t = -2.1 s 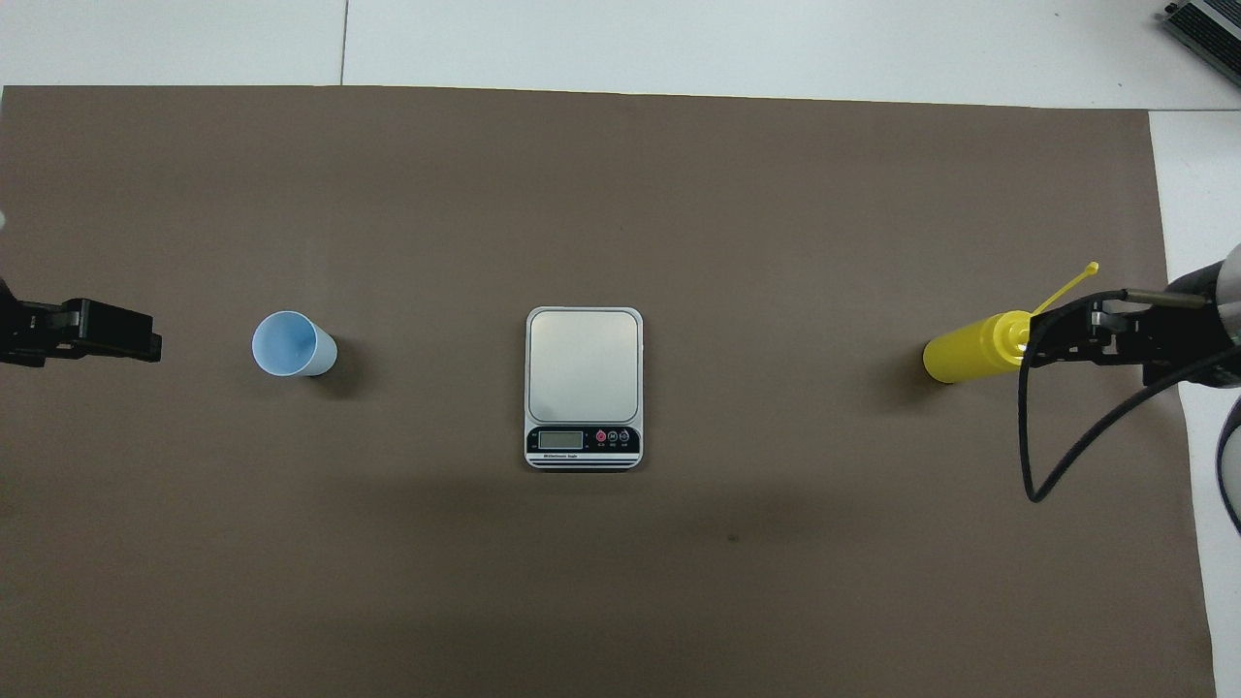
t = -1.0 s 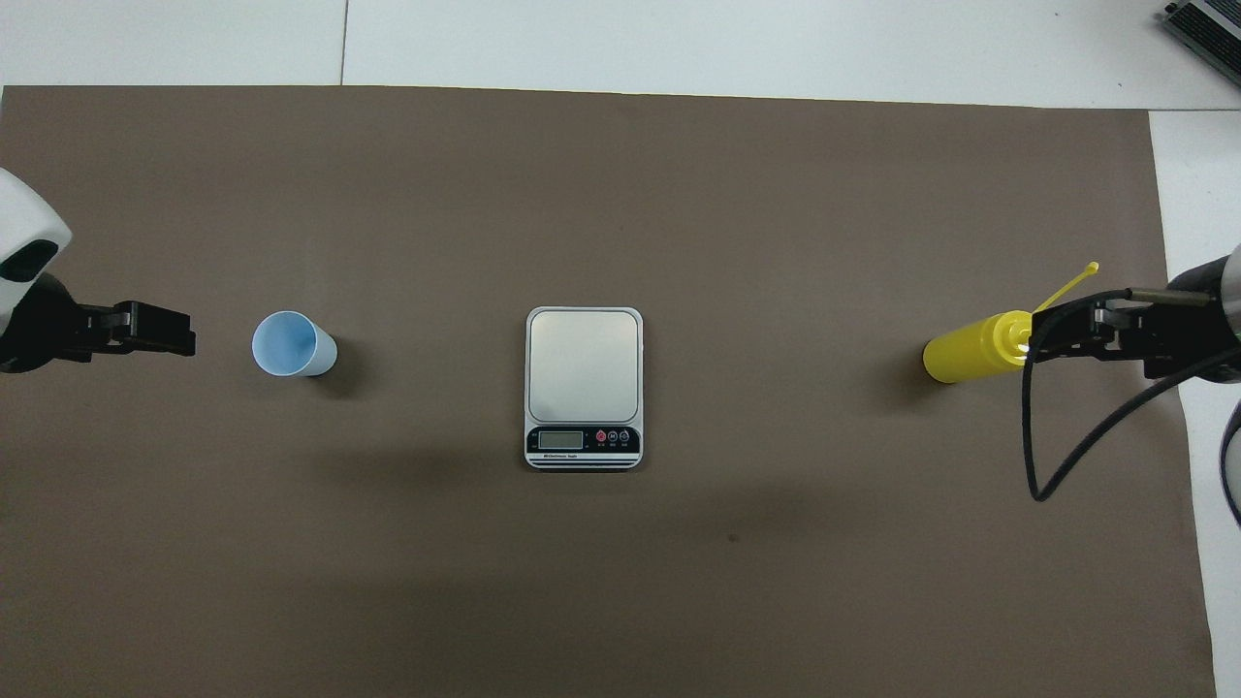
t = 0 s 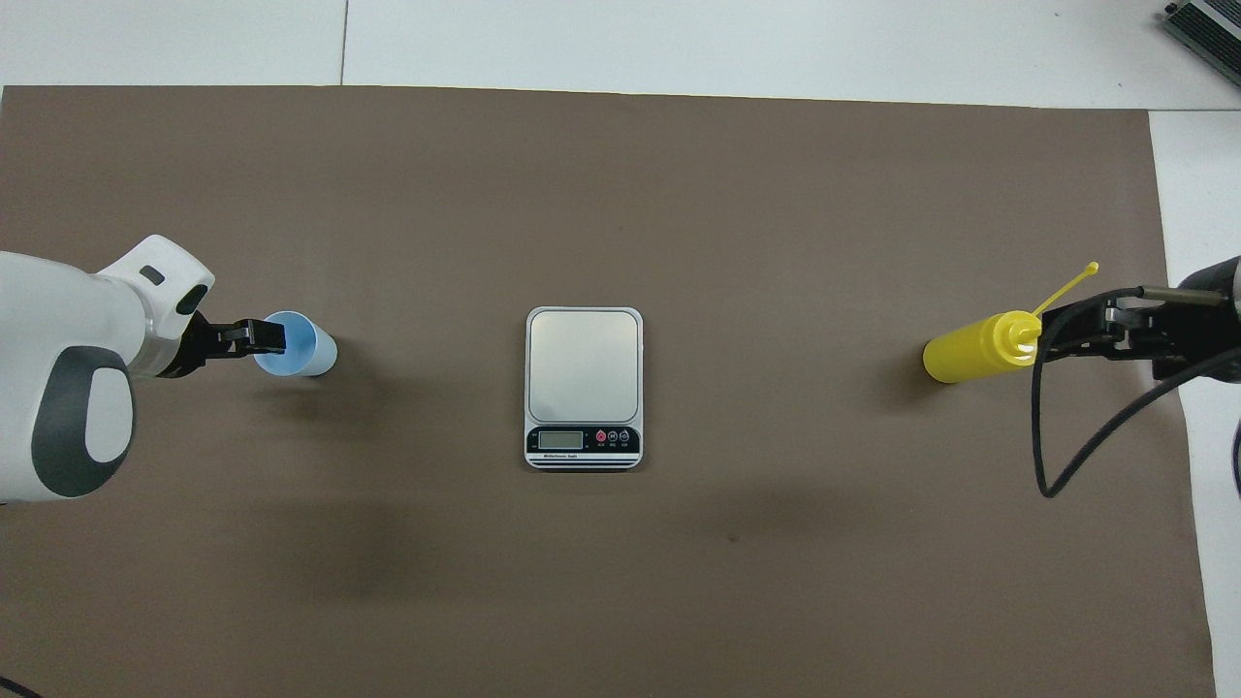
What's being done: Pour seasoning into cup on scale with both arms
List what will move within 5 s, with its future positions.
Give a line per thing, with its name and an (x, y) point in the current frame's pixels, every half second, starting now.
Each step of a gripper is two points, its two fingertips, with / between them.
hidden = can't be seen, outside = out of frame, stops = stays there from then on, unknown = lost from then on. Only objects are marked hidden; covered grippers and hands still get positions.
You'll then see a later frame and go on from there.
light blue cup: (295, 345) (295, 345) (300, 339) (367, 326) (512, 341) (575, 355) stops
left gripper: (285, 341)/(258, 339) (285, 348)/(261, 348) (288, 335)/(276, 338) (360, 318)/(348, 322) (521, 332)/(510, 337) (592, 347)/(581, 351) (604, 349)/(590, 352) (582, 331)/(564, 332) (491, 305)/(473, 303) (336, 314)/(323, 308) (224, 328)/(213, 319)
right gripper: (1043, 326)/(1043, 347) (1043, 326)/(1043, 347) (1041, 323)/(1041, 345) (1036, 319)/(1036, 340) (1050, 318)/(1049, 339) (1082, 320)/(1078, 341) (1084, 324)/(1079, 345) (1093, 337)/(1088, 358) (1102, 324)/(1095, 345) (1131, 241)/(1121, 262) (1117, 144)/(1112, 164)

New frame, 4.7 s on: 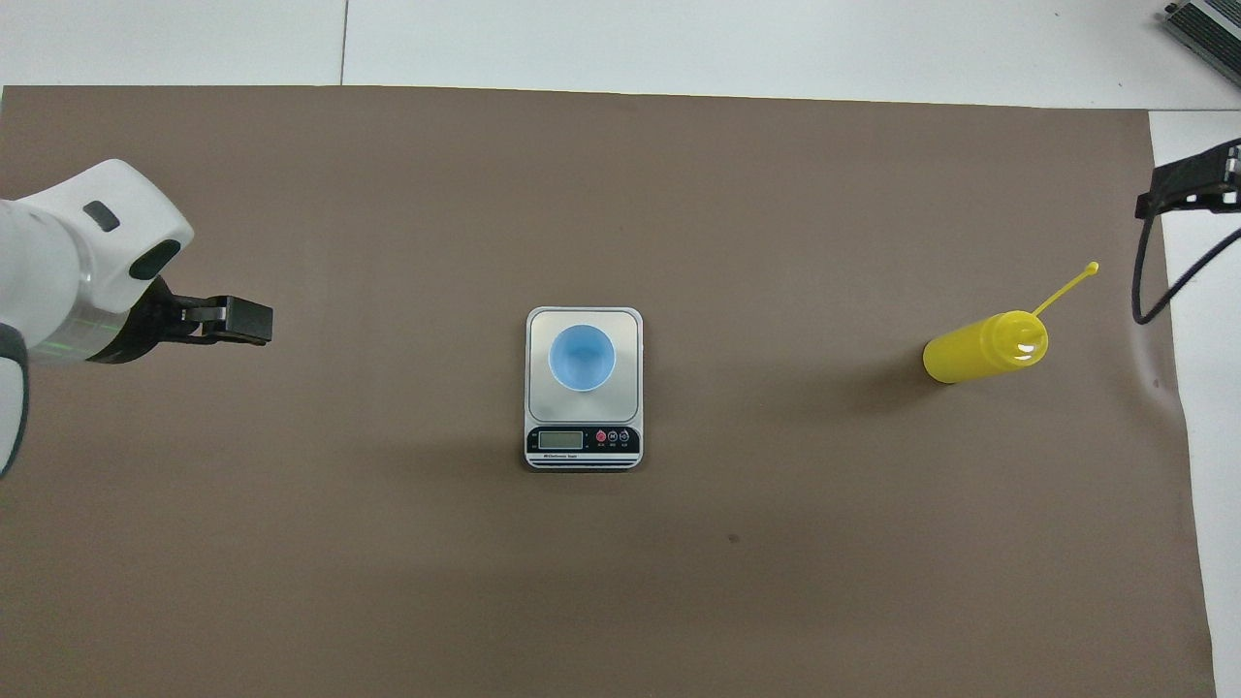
left gripper: (272, 328)/(260, 320) (184, 328)/(174, 318) (169, 326)/(160, 315) (157, 325)/(147, 314) stops
right gripper: (1150, 186)/(1138, 207) (1089, 109)/(1090, 129) (1061, 149)/(1084, 192) (1040, 188)/(1081, 254) (1045, 224)/(1080, 307) (1015, 272)/(1048, 351) (1001, 282)/(1029, 361) (1005, 294)/(1021, 373) (995, 307)/(1010, 384) (982, 316)/(997, 392) (970, 322)/(983, 390)

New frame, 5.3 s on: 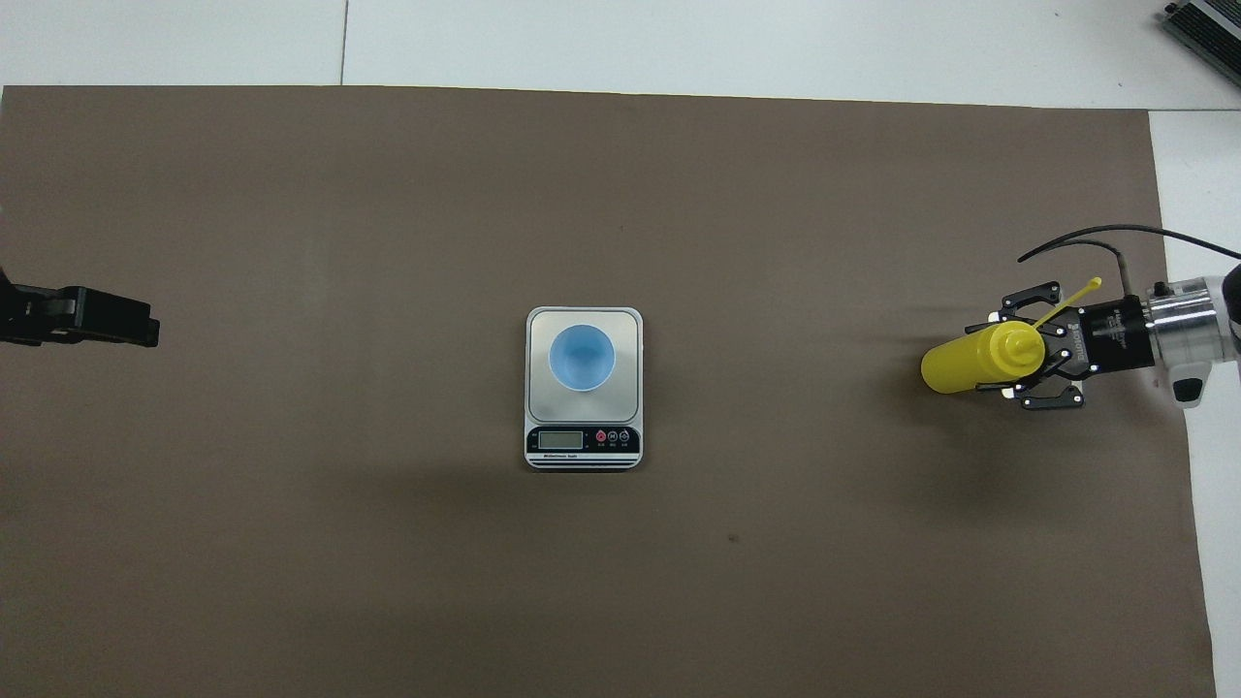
yellow squeeze bottle: (983, 357) (964, 312) (860, 258) (745, 252) (697, 268) (715, 262) (709, 261) (694, 267) (682, 275) (688, 279) (693, 260)
right gripper: (966, 330)/(977, 388) (953, 284)/(957, 339) (852, 235)/(845, 291) (755, 229)/(745, 283) (697, 241)/(701, 295) (690, 243)/(717, 291) (678, 248)/(714, 292) (660, 258)/(697, 299) (650, 268)/(688, 304) (655, 273)/(693, 308) (659, 252)/(697, 294)

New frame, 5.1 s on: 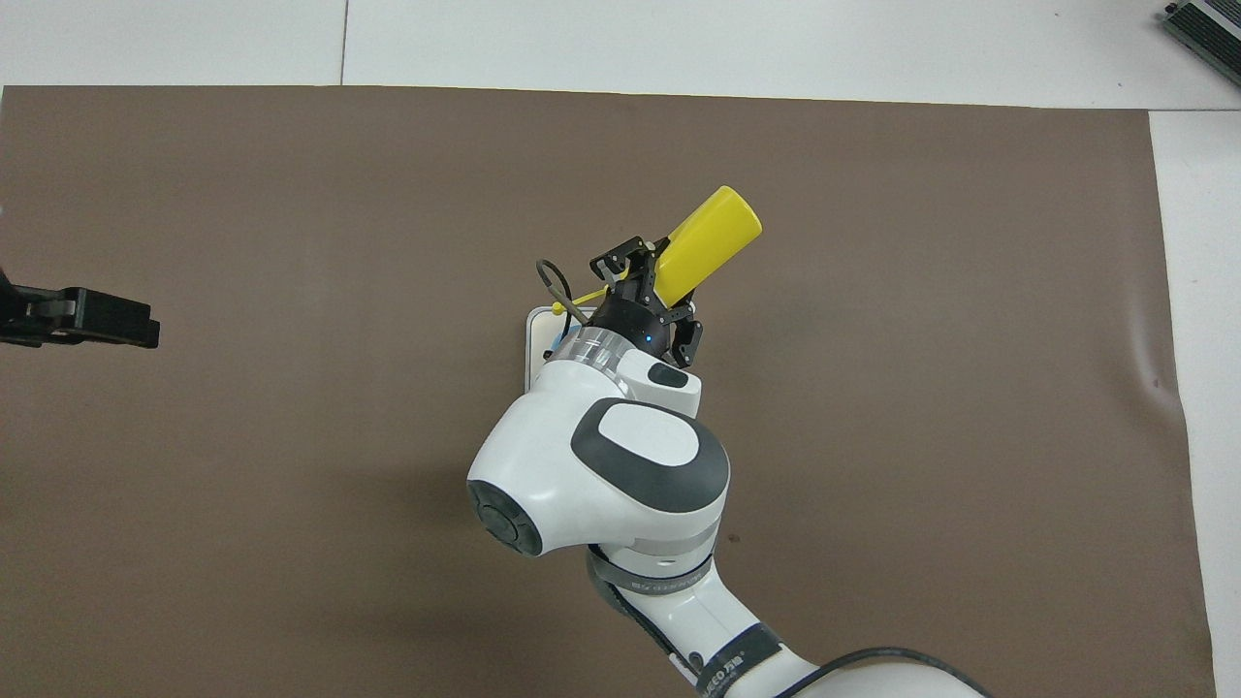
yellow squeeze bottle: (694, 256) (741, 252) (776, 257) (854, 243) (959, 259) (1027, 305) (1037, 335) (1029, 354) (1019, 370) stops
right gripper: (659, 248)/(698, 291) (725, 231)/(743, 285) (784, 228)/(784, 288) (865, 214)/(850, 278) (955, 230)/(939, 295) (1010, 274)/(1010, 335) (1019, 310)/(1025, 363) (1012, 328)/(1019, 382) (1007, 340)/(1015, 399) (1040, 314)/(1048, 395) (1091, 303)/(1124, 381)

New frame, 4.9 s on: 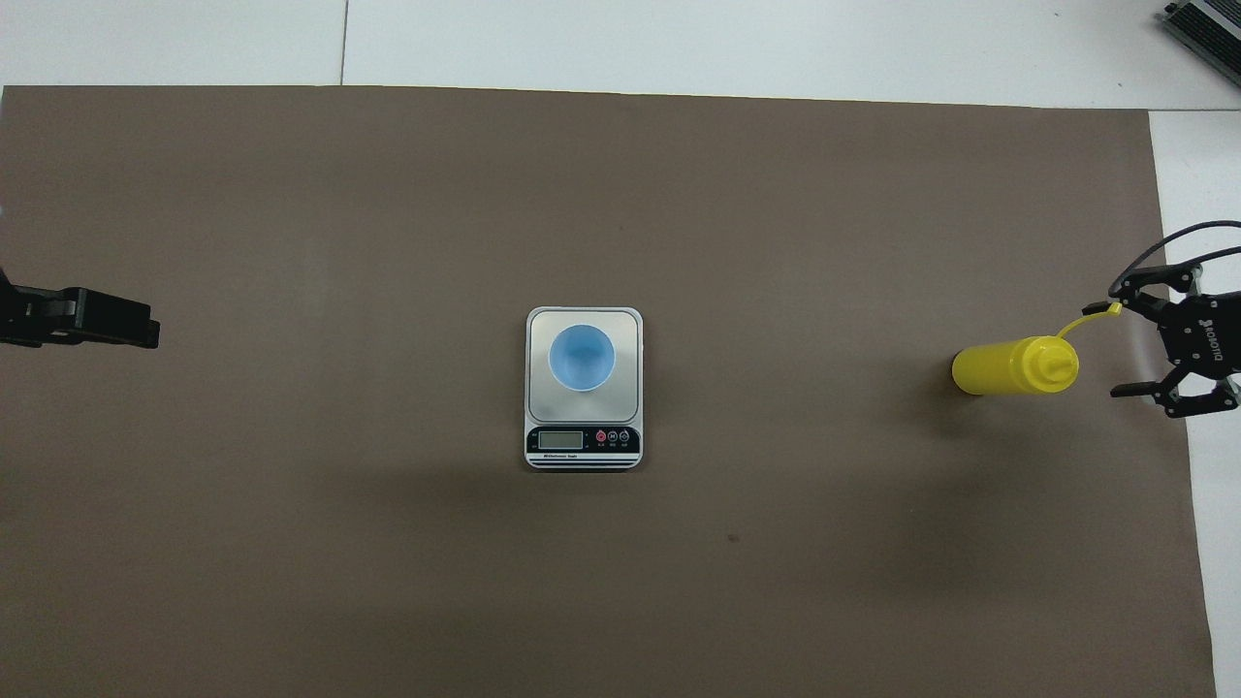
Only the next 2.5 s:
right gripper: (1082, 310)/(1111, 392) (1114, 281)/(1159, 351) (1075, 275)/(1148, 323) (1011, 276)/(1063, 297) (1043, 300)/(1067, 310) (1034, 297)/(1047, 306)

